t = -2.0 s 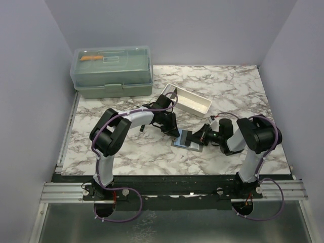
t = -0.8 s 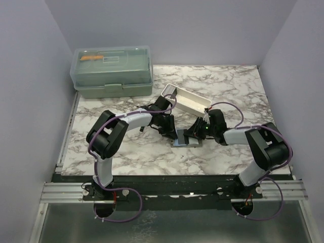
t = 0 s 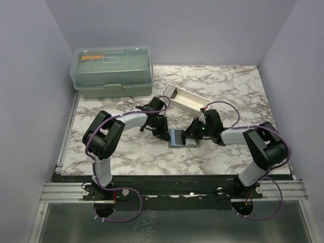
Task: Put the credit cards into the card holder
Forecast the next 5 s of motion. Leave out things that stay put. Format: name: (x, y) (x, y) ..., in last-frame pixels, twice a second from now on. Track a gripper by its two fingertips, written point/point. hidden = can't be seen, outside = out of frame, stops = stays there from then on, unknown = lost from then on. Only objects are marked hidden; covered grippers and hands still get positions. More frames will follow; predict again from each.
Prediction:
robot's left gripper: (169, 140)/(170, 139) (170, 140)/(170, 140) (164, 140)/(169, 139) (168, 142)/(169, 142) (171, 142)/(172, 142) (166, 137)/(170, 136) (172, 137)/(176, 136) (173, 140)/(177, 139) (170, 141)/(176, 139) (172, 140)/(175, 139) (177, 138)/(179, 137)

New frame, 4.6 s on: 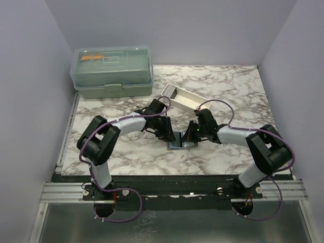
robot's left gripper: (172, 140)/(175, 139) (177, 138)/(180, 137) (172, 139)/(178, 137) (171, 140)/(176, 139) (173, 141)/(176, 140) (178, 137)/(183, 136) (181, 136)/(186, 135) (182, 137)/(187, 136) (182, 137)/(187, 136) (180, 131)/(190, 131) (188, 128)/(194, 127)
robot's right gripper: (182, 140)/(182, 140) (182, 140)/(182, 140) (182, 140)/(182, 140) (181, 140)/(181, 140) (181, 140)/(181, 140) (183, 140)/(185, 141) (184, 141)/(189, 143) stops

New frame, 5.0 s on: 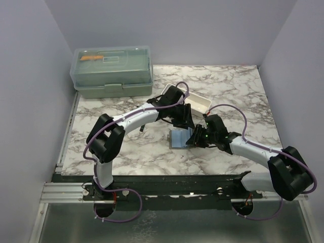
robot's left gripper: (188, 128)/(194, 127) (187, 134)/(192, 133) (181, 138)/(184, 137) (176, 137)/(179, 136) (170, 131)/(177, 131) (177, 138)/(181, 137) (168, 115)/(179, 114) (165, 82)/(178, 85) (163, 89)/(174, 94) (163, 90)/(172, 94) (166, 90)/(171, 92)
robot's right gripper: (187, 143)/(189, 144) (186, 143)/(189, 144) (188, 142)/(193, 143) (190, 134)/(194, 134) (188, 138)/(190, 139) (193, 137)/(196, 138) (192, 137)/(197, 138) (190, 136)/(195, 137) stops

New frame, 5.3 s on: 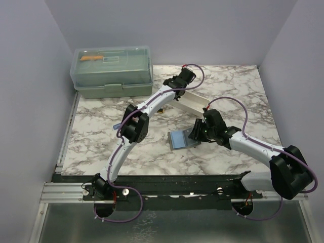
grey card holder with blue sleeves: (184, 139) (184, 139) (184, 139) (184, 139) (183, 139) (183, 138) (180, 136) (179, 135) (180, 135) stops
black credit card: hidden hidden (174, 102) (177, 123) (178, 137) (177, 138) (178, 137) (179, 133) (179, 132) stops
robot's left gripper: (169, 91)/(170, 92) (172, 89)/(172, 89) (175, 96)/(175, 96) (174, 135)/(174, 135) (177, 136)/(177, 136) (176, 137)/(176, 137) (176, 135)/(176, 135) (177, 131)/(177, 131) (177, 130)/(177, 130) (179, 130)/(179, 130) (184, 133)/(184, 133)
robot's right gripper: (189, 136)/(194, 137) (190, 137)/(195, 138) (192, 135)/(198, 136) (196, 138)/(198, 138) (195, 137)/(197, 138) (195, 137)/(197, 138) (193, 138)/(194, 139) stops

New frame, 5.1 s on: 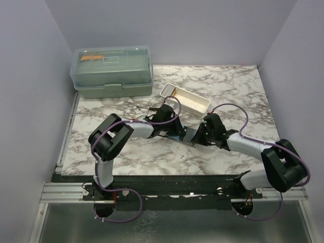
grey card holder with blue sleeves: (183, 135) (183, 136) (177, 137) (171, 138) (172, 140) (176, 142) (178, 143) (179, 143) (182, 145) stops
black credit card: (190, 136) (191, 137) (184, 138) (178, 139) hidden hidden hidden hidden hidden hidden hidden
black credit card: (182, 133) hidden (173, 136) (171, 137) (173, 139) (179, 141) (184, 142) (185, 143) (189, 144) stops
robot's left gripper: (183, 133)/(185, 133) (185, 136)/(193, 136) (178, 135)/(186, 133) (171, 135)/(185, 133) (167, 134)/(178, 133) (180, 141)/(187, 139) (181, 139)/(192, 137) (179, 139)/(189, 137) (183, 141)/(193, 137) (167, 93)/(182, 95) (161, 89)/(173, 94)
robot's right gripper: (193, 140)/(195, 141) (195, 140)/(197, 141) (195, 139)/(201, 142) (190, 137)/(197, 140) (187, 138)/(192, 140) (189, 139)/(193, 141) (194, 140)/(201, 143) (189, 140)/(194, 142) (191, 139)/(197, 142) (193, 134)/(203, 136) (194, 134)/(203, 137)

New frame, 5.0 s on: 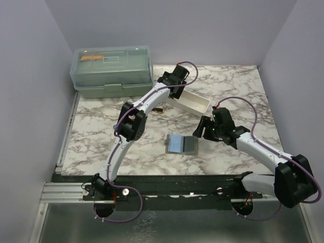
gold credit card with black stripe: hidden hidden hidden hidden hidden hidden hidden (186, 105) (186, 106) (187, 111) (189, 119)
robot's left gripper: (161, 89)/(173, 94) (162, 89)/(170, 93) (162, 88)/(170, 93) (164, 89)/(170, 93) (167, 91)/(169, 92) (169, 89)/(170, 90) (174, 88)/(174, 88) (182, 98)/(182, 98) (183, 103)/(183, 103) (184, 106)/(184, 106) (180, 119)/(184, 115)
robot's right gripper: (194, 134)/(203, 137) (194, 134)/(203, 136) (193, 134)/(203, 137) (193, 134)/(202, 137) (193, 135)/(202, 137) (193, 135)/(202, 137) (193, 135)/(202, 137) (191, 114)/(196, 117) (191, 114)/(192, 117) (190, 113)/(190, 114) (190, 121)/(190, 121)

